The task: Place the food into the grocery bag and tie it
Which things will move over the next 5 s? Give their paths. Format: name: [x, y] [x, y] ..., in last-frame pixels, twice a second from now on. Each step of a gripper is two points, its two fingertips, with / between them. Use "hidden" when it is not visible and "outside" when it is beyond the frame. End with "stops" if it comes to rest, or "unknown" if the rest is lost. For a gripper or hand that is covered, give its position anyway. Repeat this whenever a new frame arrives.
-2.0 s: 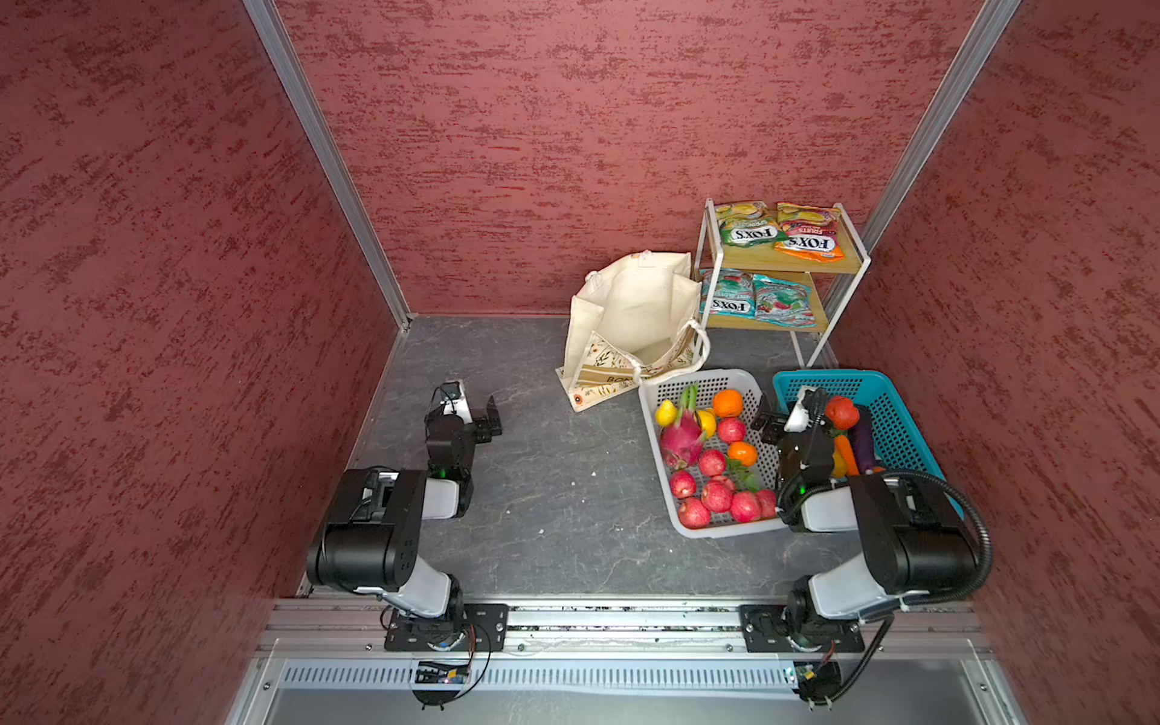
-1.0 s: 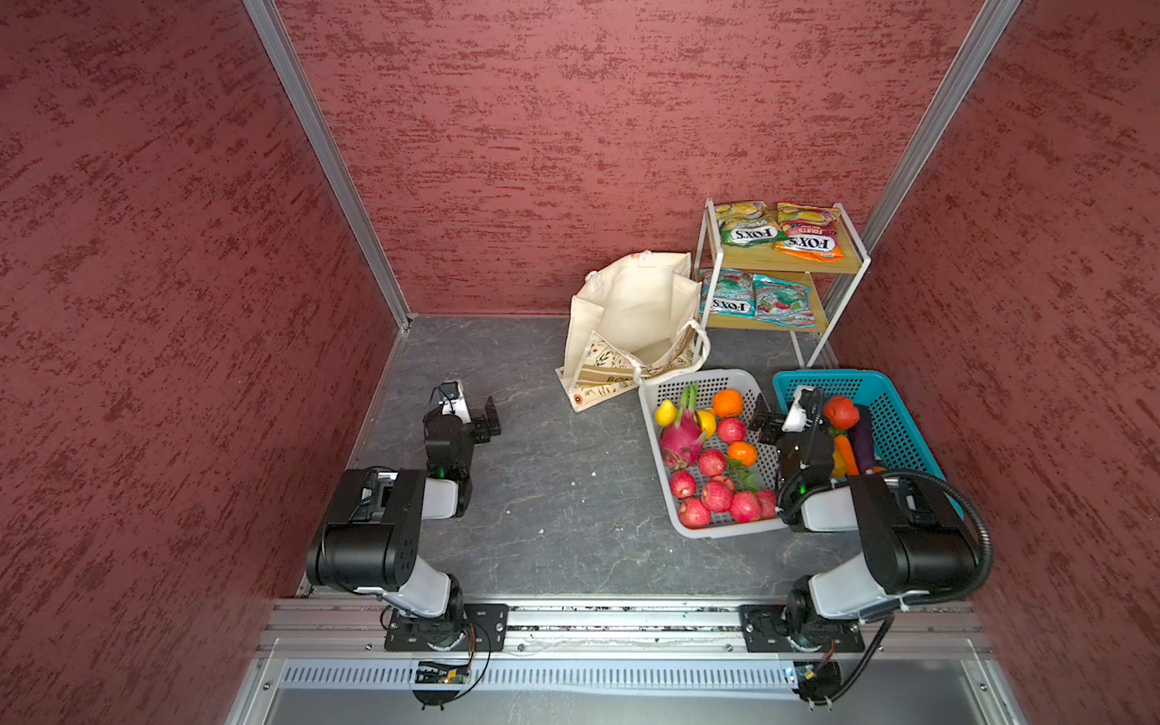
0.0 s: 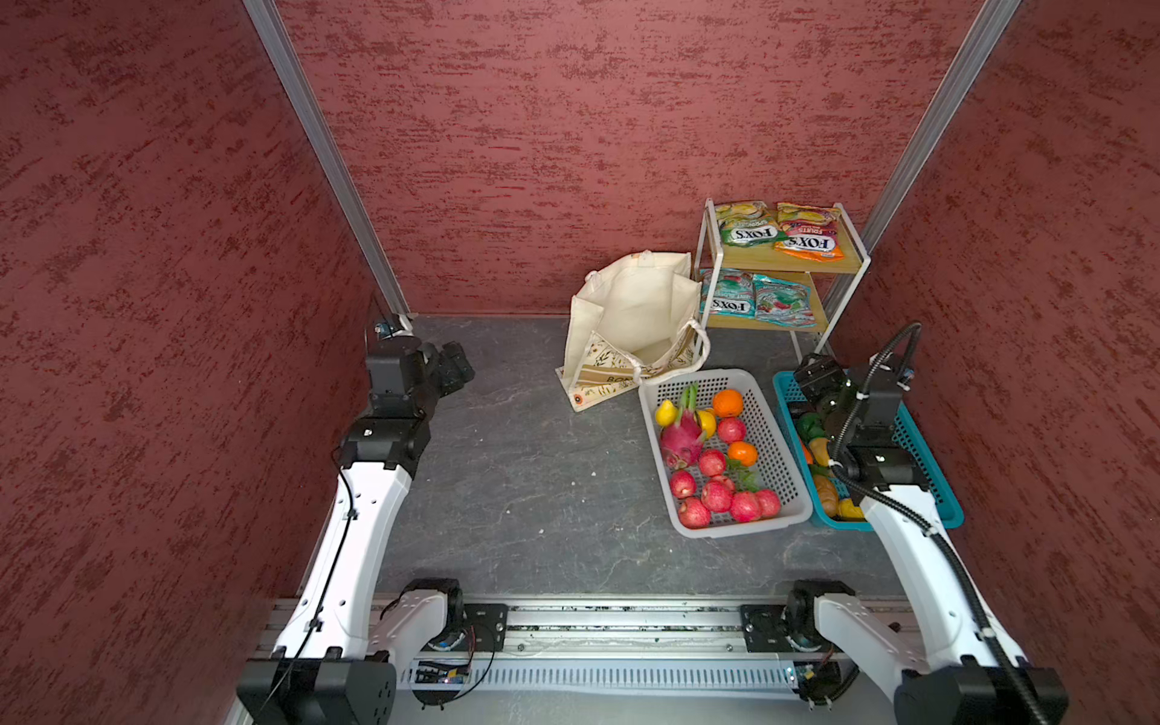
cream canvas grocery bag: [631, 326] [631, 326] [631, 326] [631, 326] [627, 326] [555, 377] [558, 435] [560, 436] [561, 436] [556, 435] [543, 433]
robot's left gripper: [417, 366]/[458, 348] [521, 251]/[561, 243] [558, 274]/[590, 266] [575, 283]/[596, 279] [588, 285]/[588, 285] [504, 353]/[504, 353] [497, 449]/[504, 447] [483, 422]/[525, 414] [502, 410]/[546, 408] [511, 419]/[511, 419] [428, 430]/[428, 430]
robot's right gripper: [804, 356]/[823, 383] [712, 336]/[729, 364] [655, 326]/[676, 352] [648, 337]/[670, 361] [645, 335]/[645, 335] [594, 347]/[594, 347] [609, 413]/[610, 413] [601, 412]/[622, 411] [601, 412]/[633, 413] [620, 437]/[621, 437] [660, 409]/[660, 409]

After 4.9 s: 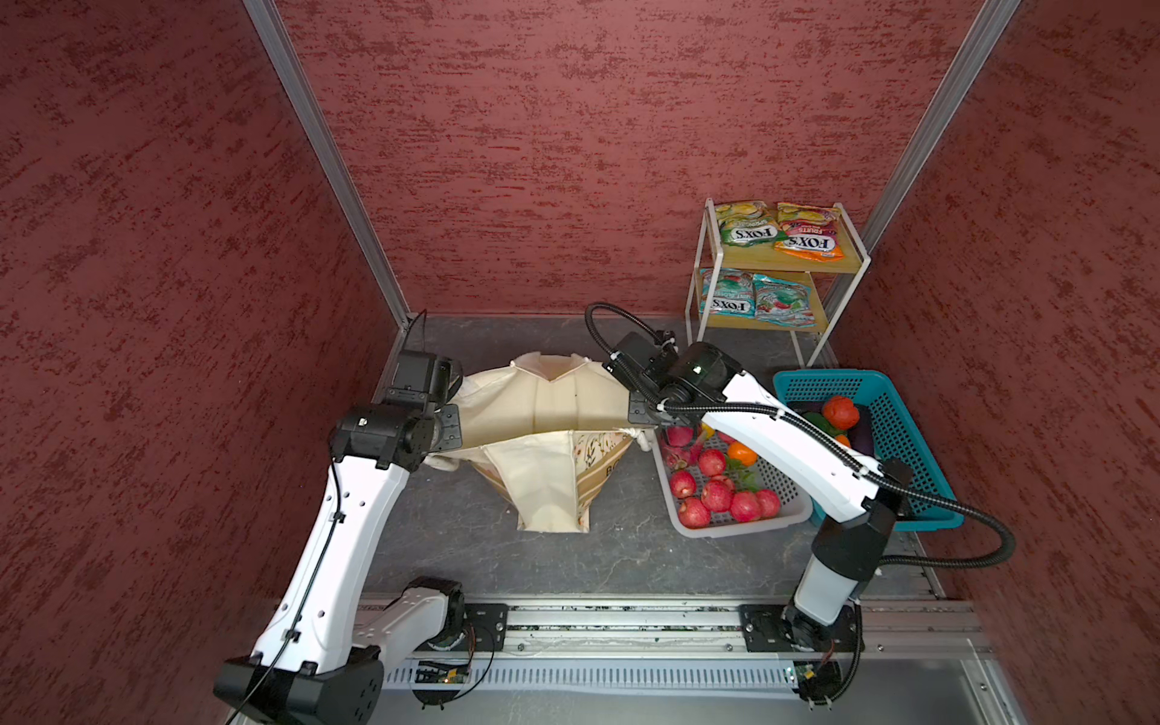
cream canvas grocery bag: [542, 431] [547, 444] [551, 453] [551, 453] [549, 453] [549, 453] [551, 453] [553, 456] stops
robot's left gripper: [428, 429]/[428, 429] [450, 433]/[450, 433] [480, 445]/[480, 445] [481, 442]/[481, 441] [479, 443]/[479, 443] [483, 445]/[483, 445] [487, 444]/[487, 444] [493, 447]/[494, 447] stops
robot's right gripper: [658, 407]/[658, 407] [662, 419]/[662, 419] [635, 422]/[652, 421] [622, 418]/[651, 417] [634, 385]/[673, 388] [684, 421]/[721, 430] [688, 426]/[727, 441] [682, 426]/[720, 441] [677, 429]/[715, 444] [671, 425]/[709, 439] [666, 421]/[704, 435]

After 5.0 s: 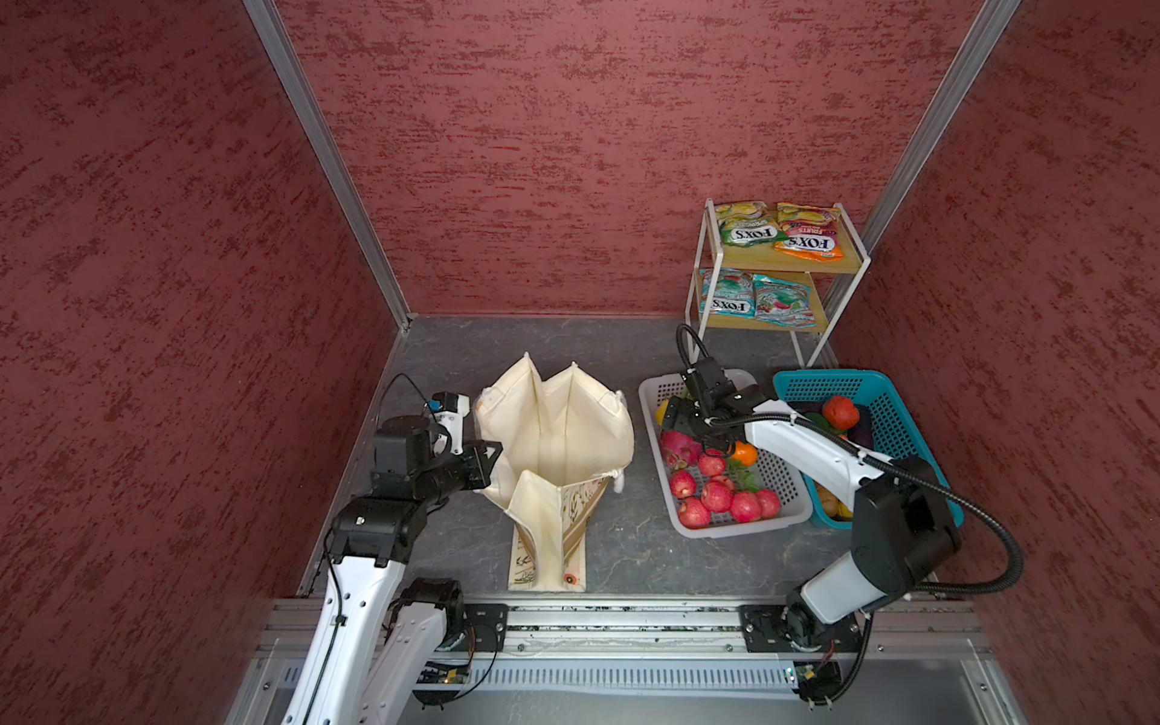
pink dragon fruit: [681, 435] [681, 435] [681, 435] [681, 435] [676, 426] [650, 382] [588, 395] [552, 419] [550, 433] [554, 443] [556, 451]
robot's right gripper: [666, 421]/[704, 435] [666, 427]/[704, 441] [668, 425]/[702, 439] [670, 425]/[698, 437] [673, 416]/[700, 429] [659, 363]/[685, 374] [560, 387]/[594, 380] [536, 423]/[566, 408] [533, 441]/[561, 423] [537, 451]/[563, 430] [540, 456]/[566, 434]

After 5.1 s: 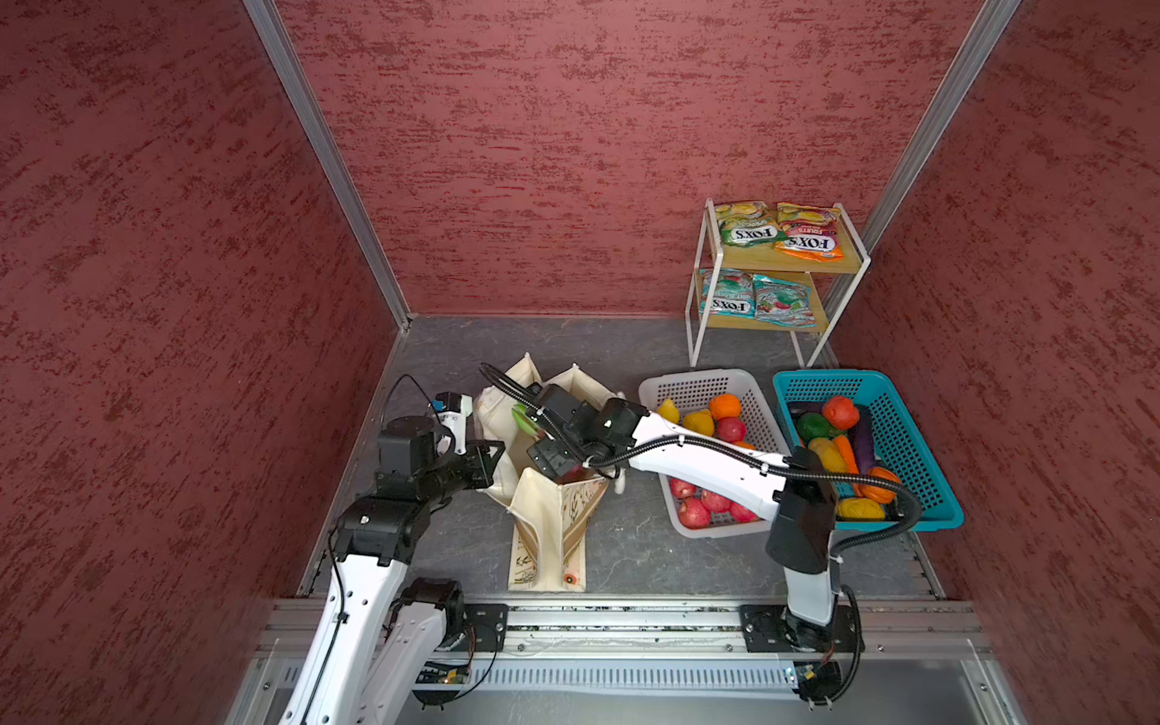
pinkish-red round fruit: [716, 497] [716, 497] [716, 497] [716, 497] [716, 497] [716, 497] [716, 497] [716, 497] [715, 497] [714, 497] [703, 474]
robot's right gripper: [538, 459]/[569, 432] [534, 451]/[573, 420] [593, 378]/[647, 368] [687, 394]/[734, 413] [715, 446]/[754, 464] [704, 479]/[742, 495] [695, 482]/[736, 496] [697, 482]/[737, 494] [699, 485]/[738, 495] [700, 494]/[729, 501] [699, 485]/[723, 491]

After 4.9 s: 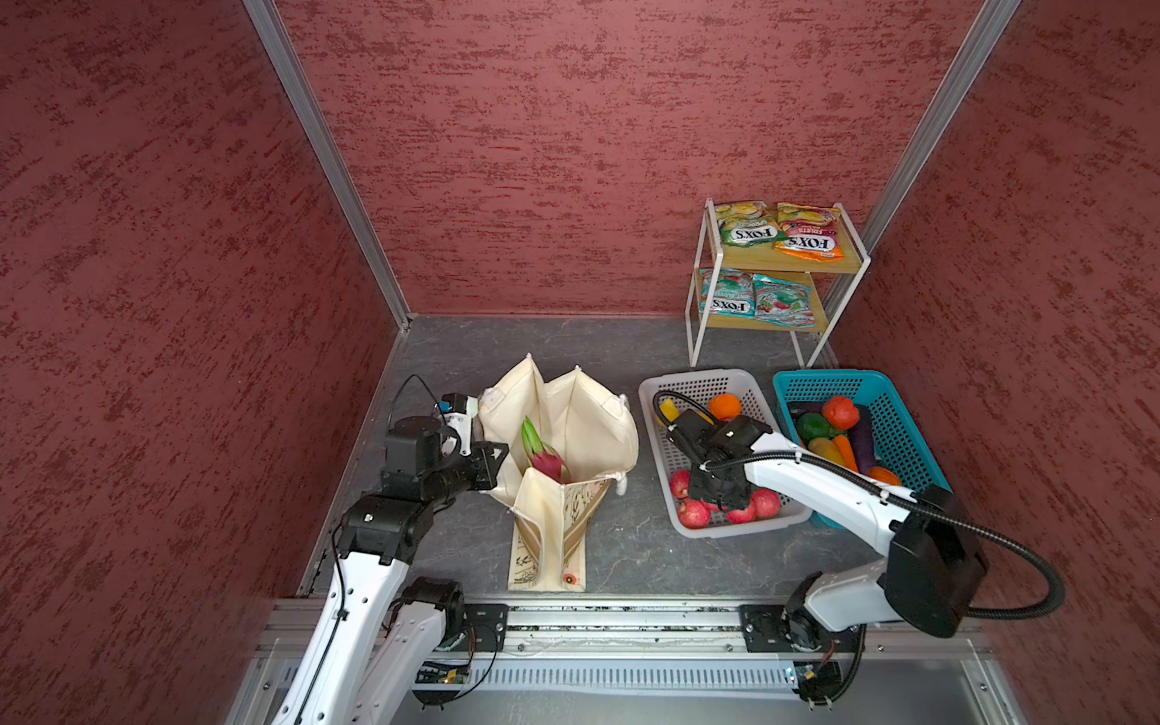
pinkish-red round fruit: [712, 497] [678, 412] hidden hidden [560, 471] hidden hidden hidden hidden hidden hidden
robot's right gripper: [702, 494]/[727, 499] [677, 415]/[701, 423] [544, 407]/[570, 404] [539, 447]/[563, 441] [531, 460]/[577, 444] [593, 368]/[650, 364] [705, 425]/[757, 435] [744, 444]/[791, 470] [715, 465]/[742, 477] [698, 471]/[725, 481] [695, 476]/[724, 486]

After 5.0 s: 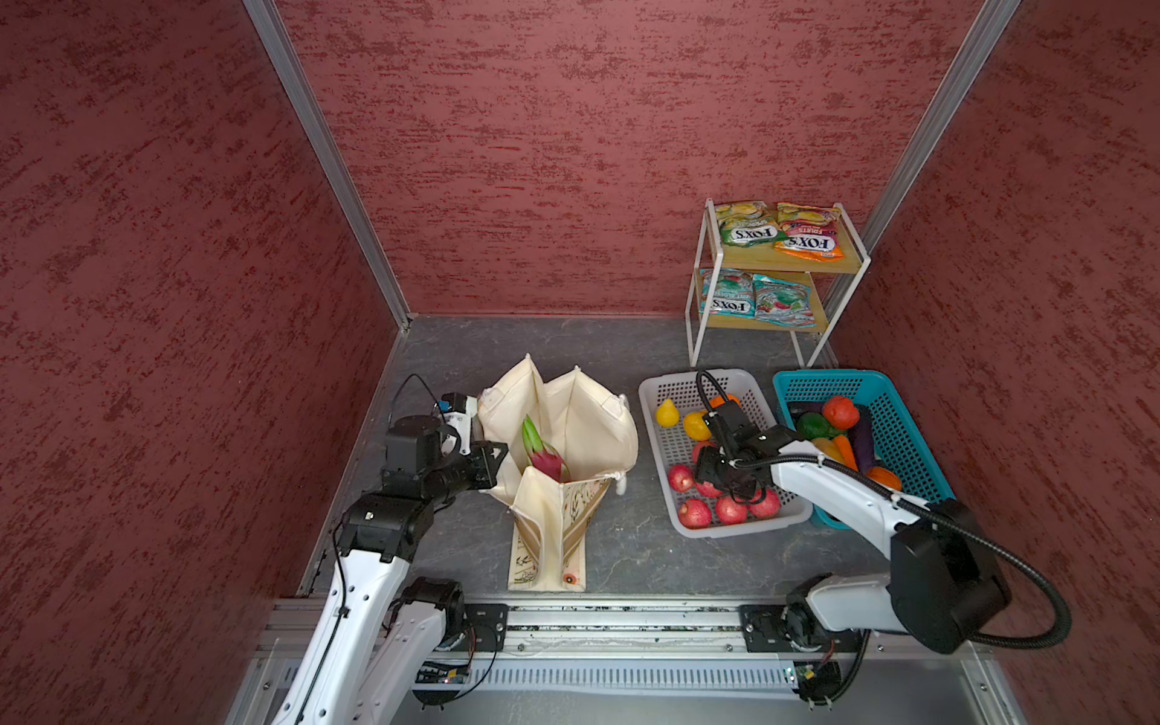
red apple: [710, 484] [709, 482] [704, 474] [651, 368] hidden hidden hidden hidden hidden hidden hidden
red apple: [680, 477] [673, 450] [674, 456] [674, 457] [674, 457] hidden hidden [674, 457] stops
robot's right gripper: [695, 476]/[724, 486] [693, 479]/[719, 487] [689, 471]/[714, 479] [645, 367]/[670, 375] [528, 423]/[556, 417] [524, 447]/[569, 433] [552, 411]/[603, 398] [674, 383]/[727, 386] [707, 405]/[747, 418] [686, 410]/[720, 422] [683, 412]/[715, 426]

